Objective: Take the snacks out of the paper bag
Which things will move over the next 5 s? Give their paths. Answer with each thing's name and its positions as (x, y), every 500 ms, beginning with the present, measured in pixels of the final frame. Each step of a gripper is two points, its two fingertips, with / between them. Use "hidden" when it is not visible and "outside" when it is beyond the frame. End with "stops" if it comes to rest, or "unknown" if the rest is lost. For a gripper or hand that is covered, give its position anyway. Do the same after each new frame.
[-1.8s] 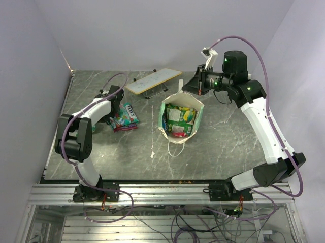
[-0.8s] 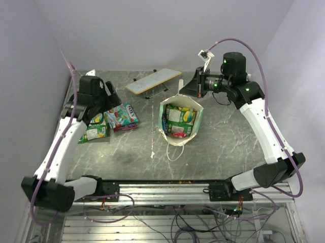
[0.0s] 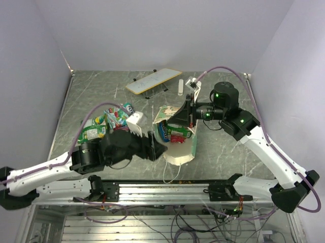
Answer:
green paper bag: (175, 134) (176, 134) (177, 134) (177, 135) (177, 134) (177, 132) (178, 131) (178, 132) (182, 131) (185, 129) (181, 131)
green snack packet: (178, 128) (179, 128) hidden hidden hidden hidden hidden (183, 127) (184, 131) (170, 116) (132, 98)
small red snack packet: (177, 138) (178, 137) hidden hidden hidden hidden hidden (178, 139) (178, 140) (187, 140) (184, 144)
robot's left gripper: (154, 141)/(167, 146) (175, 158)/(182, 164) (177, 143)/(183, 148) (173, 134)/(180, 136) (173, 126)/(186, 129) (170, 121)/(185, 123) (176, 122)/(180, 122) (176, 123)/(177, 123) (179, 125)/(180, 126) (165, 107)/(167, 108) (116, 81)/(119, 81)
robot's right gripper: (168, 121)/(168, 120) (169, 117)/(169, 116) (171, 112)/(172, 112) (174, 109)/(174, 109) (175, 105)/(175, 105) (175, 103)/(175, 103) (176, 102)/(177, 102) (178, 101)/(178, 101) (181, 99)/(182, 99) (186, 98)/(186, 97) (179, 92)/(179, 92)

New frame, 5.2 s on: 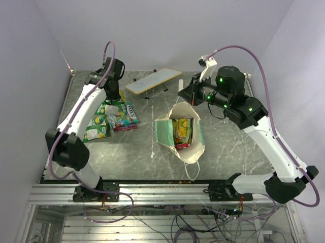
green paper bag: (180, 132) (180, 130) (180, 130) (180, 129) (180, 130) (180, 130) (183, 130) (197, 117) (194, 118) (191, 120) (194, 118)
green snack packet: (114, 105) (119, 107) (120, 111) (121, 113) (121, 113) hidden (121, 112) stops
green and yellow snack packet: (182, 131) (182, 130) (182, 130) (182, 130) (181, 130) (179, 129) (184, 131) (199, 114) hidden hidden (187, 114)
small red snack packet: (182, 145) (181, 144) (181, 143) (181, 143) (181, 144) (180, 143) (184, 144) (193, 121) hidden hidden hidden
blue candy packet: hidden hidden hidden hidden hidden (169, 135) hidden (193, 110) (188, 116) (185, 119) (184, 119)
robot's left gripper: (110, 99)/(112, 99) (119, 101)/(120, 101) (118, 106)/(120, 106) (115, 111)/(124, 108) (110, 105)/(125, 99) (133, 107)/(149, 104) (140, 127)/(154, 126) (147, 117)/(162, 117) (151, 114)/(167, 119) (158, 127)/(170, 134) (171, 139)/(180, 140)
robot's right gripper: (179, 92)/(179, 92) (180, 92)/(180, 91) (181, 91)/(182, 90) (182, 90)/(183, 90) (182, 90)/(183, 90) (170, 102)/(170, 101) (175, 100)/(175, 99) (215, 71)/(215, 71) (174, 111)/(174, 111) (174, 102)/(174, 102) (178, 93)/(179, 93)

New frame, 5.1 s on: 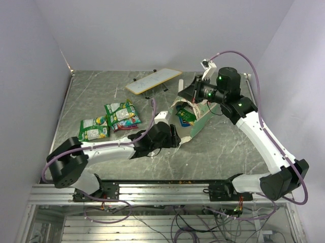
green paper bag: (194, 117) (193, 117) (191, 117) (193, 116) (192, 114) (190, 115) (192, 114) (191, 118) (190, 121) stops
green and yellow snack packet: (187, 114) (184, 115) (179, 116) (180, 110) (181, 110) (185, 111) (173, 101) (108, 86) (89, 118) (90, 124) (90, 127)
blue candy packet: (184, 119) hidden hidden hidden hidden (178, 129) (178, 128) (180, 130) (182, 134) (185, 138) (185, 138)
purple snack packet: hidden hidden (185, 109) (187, 106) (192, 109) (197, 117) (194, 120) (191, 120) (191, 121) stops
robot's left gripper: (171, 139)/(181, 139) (185, 127)/(192, 122) (181, 128)/(188, 121) (184, 122)/(190, 117) (188, 114)/(189, 114) (186, 115)/(187, 115) (173, 106)/(174, 106) (106, 90)/(106, 89) (84, 112)/(84, 112) (87, 123)/(87, 123) (91, 136)/(90, 129)
robot's right gripper: (179, 93)/(179, 93) (179, 89)/(179, 89) (175, 92)/(175, 92) (177, 90)/(177, 90) (182, 85)/(183, 85) (192, 82)/(193, 82) (199, 80)/(200, 80) (201, 81)/(202, 81) (199, 84)/(199, 83) stops

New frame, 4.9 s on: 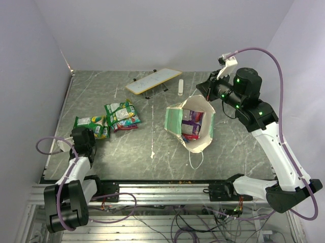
green paper bag: (190, 123) (190, 123) (196, 116) (202, 97) (174, 106) (174, 109) (198, 113) (217, 113) (197, 124) (201, 118) (206, 118)
small red snack packet: (190, 137) (190, 137) (193, 134) hidden hidden (168, 124) (201, 130) (220, 120) hidden (202, 121) (201, 122)
blue candy packet: (185, 138) (184, 137) hidden (196, 94) (167, 108) (162, 119) hidden (216, 118) (192, 124) (195, 118) (196, 117)
purple snack packet: (191, 123) (191, 123) (198, 121) hidden hidden (173, 111) (200, 118) (218, 107) hidden hidden (203, 109)
robot's left gripper: (91, 135)/(89, 129) (92, 139)/(91, 123) (91, 136)/(94, 120) (98, 122)/(106, 107) (115, 107)/(125, 99) (133, 116)/(144, 112) (136, 115)/(148, 111) (135, 114)/(147, 113) (137, 119)/(150, 119) (170, 140)/(178, 144) (194, 130)/(198, 132)
robot's right gripper: (197, 85)/(198, 85) (196, 85)/(197, 85) (210, 73)/(211, 73) (213, 59)/(214, 59) (170, 110)/(170, 110) (173, 100)/(174, 100) (221, 71)/(222, 70) (213, 71)/(214, 70) (184, 119)/(184, 119) (194, 99)/(195, 99) (197, 93)/(198, 93)

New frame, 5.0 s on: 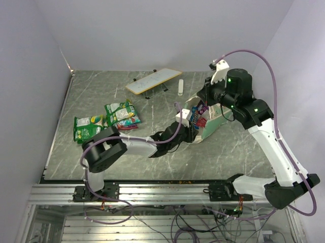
green paper bag: (206, 118) (203, 120) (203, 122) (204, 121) (202, 119) (203, 116) (203, 112) (202, 110) (202, 113) (201, 115) (200, 116)
small red snack packet: (201, 122) (205, 127) hidden hidden (202, 131) (201, 128) (190, 118) (174, 111) hidden hidden (131, 141)
blue candy packet: (196, 117) hidden (191, 117) (191, 120) hidden hidden (201, 122) stops
purple snack packet: (203, 109) (204, 114) (199, 112) (200, 113) (204, 116) (206, 116) (207, 113) stops
robot's left gripper: (194, 130)/(198, 132) (198, 124)/(205, 127) (197, 126)/(210, 133) (202, 129)/(203, 130) (199, 133)/(199, 133) (195, 129)/(195, 129) (190, 122)/(190, 122) (153, 114)/(153, 114) (127, 135)/(127, 135) (131, 137)/(131, 137) (128, 134)/(145, 132)
robot's right gripper: (197, 93)/(198, 93) (198, 93)/(199, 93) (197, 95)/(197, 95) (199, 96)/(199, 95) (199, 94)/(200, 94) (201, 96)/(202, 95) (201, 94)/(202, 94) (202, 93)/(203, 92) (203, 93)/(204, 92) stops

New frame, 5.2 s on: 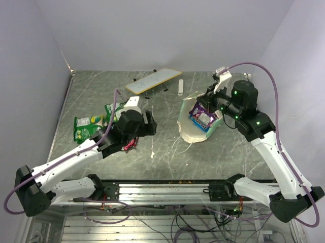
green paper bag: (200, 117) (198, 121) (198, 123) (198, 123) (198, 124) (199, 125) (196, 127) (194, 124) (200, 113) (202, 110) (197, 113)
blue candy packet: (200, 124) (199, 126) hidden hidden hidden hidden hidden (189, 133) (180, 115) (153, 85) hidden
purple snack packet: (204, 114) (200, 117) (197, 117) hidden hidden hidden hidden (200, 125) (202, 122) (203, 118) (200, 113)
robot's left gripper: (142, 125)/(157, 125) (186, 135)/(193, 139) (195, 135)/(199, 137) (191, 124)/(204, 129) (188, 123)/(202, 126) (190, 127)/(194, 128) (190, 134)/(190, 134) (189, 132)/(189, 132) (190, 124)/(190, 124) (133, 87)/(133, 87) (90, 115)/(90, 115)
robot's right gripper: (197, 98)/(198, 97) (188, 104)/(188, 104) (188, 99)/(188, 99) (188, 99)/(188, 99) (189, 100)/(189, 100) (192, 96)/(192, 96) (193, 96)/(193, 96) (192, 96)/(193, 96) (204, 83)/(205, 82) (211, 74)/(211, 74) (200, 91)/(200, 91)

